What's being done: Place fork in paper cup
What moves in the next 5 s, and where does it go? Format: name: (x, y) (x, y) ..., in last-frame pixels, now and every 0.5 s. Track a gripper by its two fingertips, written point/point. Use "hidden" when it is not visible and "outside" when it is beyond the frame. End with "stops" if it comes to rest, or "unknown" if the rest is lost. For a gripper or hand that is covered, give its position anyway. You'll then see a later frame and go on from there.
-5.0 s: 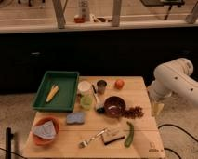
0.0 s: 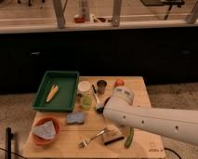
robot's right gripper: (125, 136)/(112, 113) (123, 137)/(109, 115) (120, 136)/(106, 115) (119, 135)/(104, 114) (117, 131)/(102, 112) (114, 134)/(99, 113) (105, 137)/(91, 117) (101, 142)/(87, 122) (97, 146)/(85, 126) (96, 150)/(85, 129) (95, 147)/(88, 136)

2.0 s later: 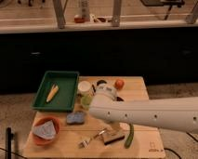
metal fork: (93, 138) (93, 138) (93, 138) (93, 138) (93, 138) (93, 138) (93, 138) (93, 138) (93, 138) (93, 136) (92, 131)
robot's right gripper: (117, 131)/(102, 112) (114, 134)/(99, 113) (105, 137)/(91, 117) (101, 142)/(87, 122) (97, 146)/(85, 126) (96, 150)/(85, 129) (95, 147)/(88, 136) (93, 142)/(92, 140) (92, 141)/(91, 140) (88, 138)/(88, 137) (85, 133)/(84, 132)

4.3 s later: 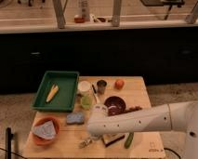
metal fork: (93, 138) (92, 133) (92, 128) (91, 124) (90, 119) (89, 114) (88, 109) (88, 104) (87, 100) (87, 96) (87, 95)
robot's right gripper: (91, 140)/(91, 139) (85, 134)/(84, 133) (86, 132)/(85, 131) (89, 127)/(88, 126) (90, 119)/(89, 118) (89, 114)/(88, 113) (86, 110)/(85, 109) (87, 105)/(86, 104) (87, 101)/(86, 100) (87, 97)/(86, 96) (88, 94)/(87, 93)

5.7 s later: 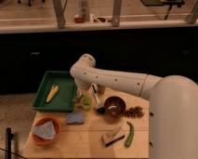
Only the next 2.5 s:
metal fork: (84, 93) (81, 90) (81, 89) (82, 88) (83, 87) (84, 87)
robot's right gripper: (83, 93)/(82, 92) (80, 90)/(79, 90) (80, 89)/(79, 88) (80, 88)/(79, 87) (81, 86)/(80, 86) (83, 86)/(82, 86)

